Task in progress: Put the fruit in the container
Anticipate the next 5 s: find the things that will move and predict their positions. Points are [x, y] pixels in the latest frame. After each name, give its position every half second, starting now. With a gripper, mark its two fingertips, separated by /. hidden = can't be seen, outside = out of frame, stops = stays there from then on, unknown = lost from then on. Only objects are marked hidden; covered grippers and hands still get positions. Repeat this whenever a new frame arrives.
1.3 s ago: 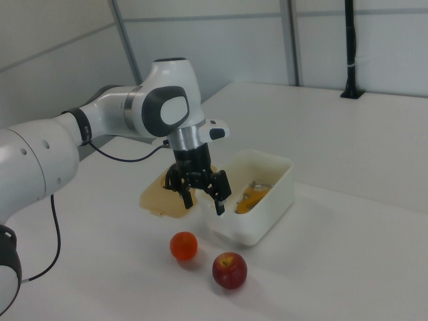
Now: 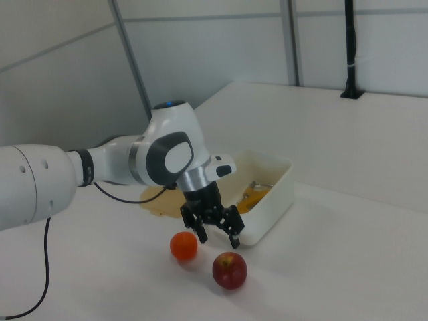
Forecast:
red apple: [229, 270] [232, 271] [233, 263] [235, 248] [238, 234] [241, 220] [244, 212] stops
gripper: [236, 247]/[207, 243] [245, 271]/[215, 268] [248, 276]/[220, 275] [244, 231]/[217, 226] [250, 184]/[225, 176] [247, 192]/[222, 184] [224, 212]/[196, 205] [183, 245]/[153, 241] [195, 253]/[166, 252] [198, 250]/[170, 251] [197, 245]/[174, 246]

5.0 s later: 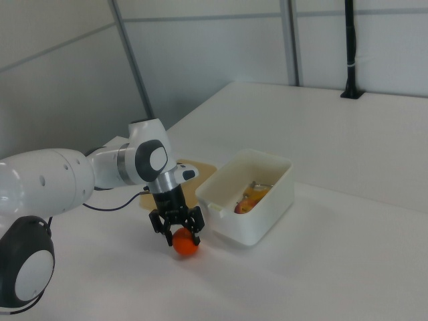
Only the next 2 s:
orange: [185, 241] [198, 202] [213, 175] [231, 193] [224, 206]
gripper: [197, 244]/[174, 245] [191, 212]/[168, 211] [226, 177]/[205, 171] [243, 190]/[219, 183] [222, 200]/[195, 195]

